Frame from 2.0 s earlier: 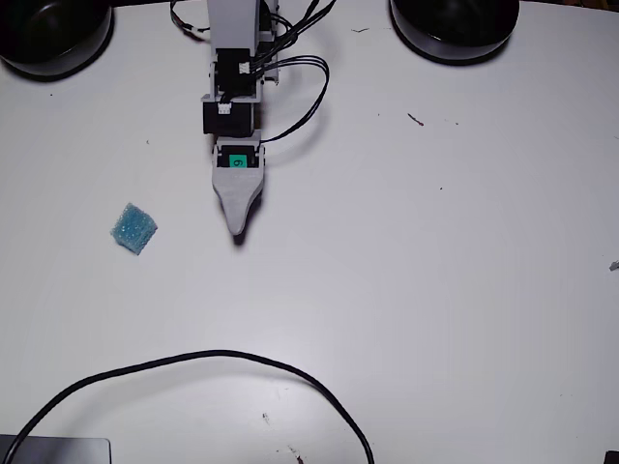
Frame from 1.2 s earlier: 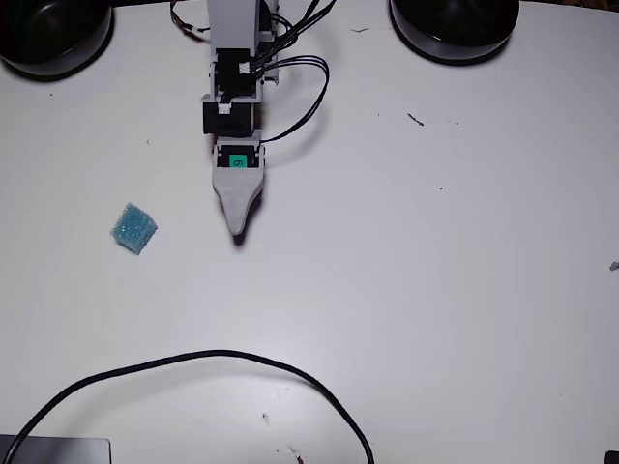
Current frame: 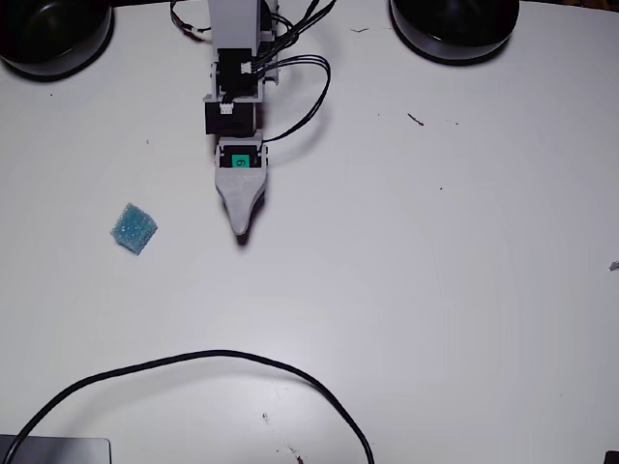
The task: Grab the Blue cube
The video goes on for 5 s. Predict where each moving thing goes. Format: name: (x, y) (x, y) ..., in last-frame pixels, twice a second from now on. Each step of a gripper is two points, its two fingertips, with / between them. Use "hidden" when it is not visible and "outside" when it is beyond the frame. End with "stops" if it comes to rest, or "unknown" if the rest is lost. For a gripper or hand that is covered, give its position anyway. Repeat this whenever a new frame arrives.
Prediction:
blue foam cube: (133, 229) (133, 229) (133, 229) (133, 229) (133, 229) (133, 229) (133, 229) (116, 220) (136, 232) (230, 227) (327, 171)
robot gripper: (241, 232)/(240, 234) (243, 198)/(264, 212) (190, 196)/(228, 211) (136, 193)/(193, 210) (106, 200)/(161, 222) (95, 218)/(146, 243) (103, 218)/(149, 242) (101, 217)/(129, 236) (119, 229)/(150, 246) (211, 232)/(249, 235) (312, 181)/(348, 167)

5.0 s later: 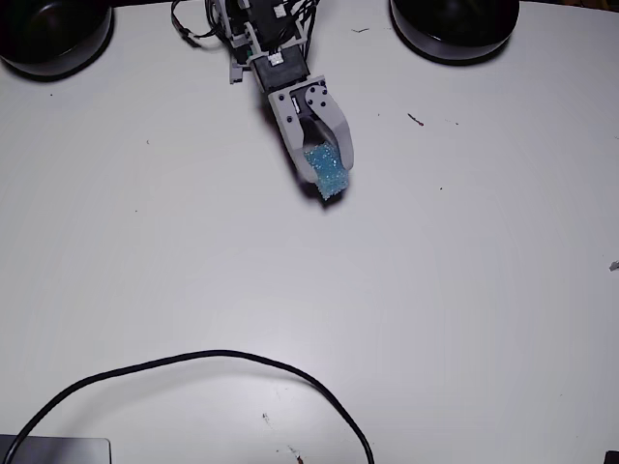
blue foam cube: (327, 171) (385, 127) (422, 84) (446, 50) hidden (427, 19) (449, 26) stops
robot gripper: (312, 181)/(348, 167) (377, 140)/(402, 118) (420, 97)/(436, 71) (458, 38)/(463, 21) (470, 4)/(470, 0) outside outside (462, 55)/(480, 15) (415, 112)/(448, 69) (342, 171)/(389, 147) (278, 213)/(311, 209)

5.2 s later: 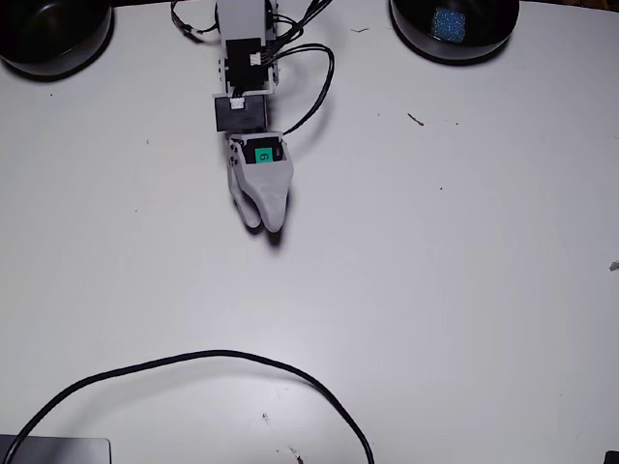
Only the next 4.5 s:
robot gripper: (254, 225)/(275, 230) (240, 249)/(245, 252) (234, 250)/(234, 251) (234, 243)/(235, 242) (234, 256)/(233, 258) (244, 259)/(243, 262) stops

